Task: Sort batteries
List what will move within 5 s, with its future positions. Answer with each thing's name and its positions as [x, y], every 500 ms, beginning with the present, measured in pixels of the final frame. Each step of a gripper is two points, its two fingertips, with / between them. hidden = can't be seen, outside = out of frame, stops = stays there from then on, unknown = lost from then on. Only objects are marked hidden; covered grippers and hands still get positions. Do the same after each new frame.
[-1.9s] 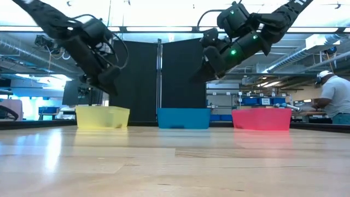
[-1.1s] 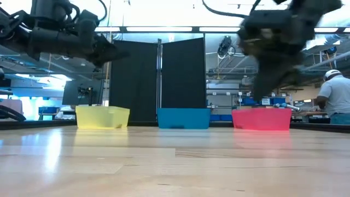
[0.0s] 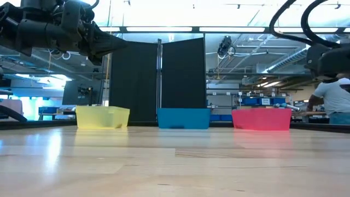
silver battery: hidden [346, 129] [265, 102] [259, 107] hidden hidden hidden hidden [262, 126] stops
robot's left gripper: [127, 44]/[127, 43] [127, 43]/[127, 43] [127, 40]/[126, 39] [127, 41]/[127, 40] [127, 41]/[127, 40] [127, 41]/[127, 40] [127, 42]/[127, 41] [128, 43]/[128, 43] [114, 40]/[114, 40] [105, 46]/[105, 46] [94, 56]/[94, 56]
robot's right gripper: outside outside [259, 103]/[261, 103] [255, 110]/[257, 110] [256, 124]/[258, 124] [254, 124]/[259, 124] [252, 116]/[253, 116] [228, 96]/[228, 96] [242, 88]/[242, 89] [253, 82]/[253, 82] [259, 80]/[259, 80]

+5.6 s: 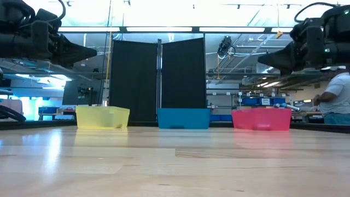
robot's right gripper: [258, 60]/[258, 60] [266, 54]/[266, 54] [268, 61]/[268, 61] [265, 71]/[265, 72] stops

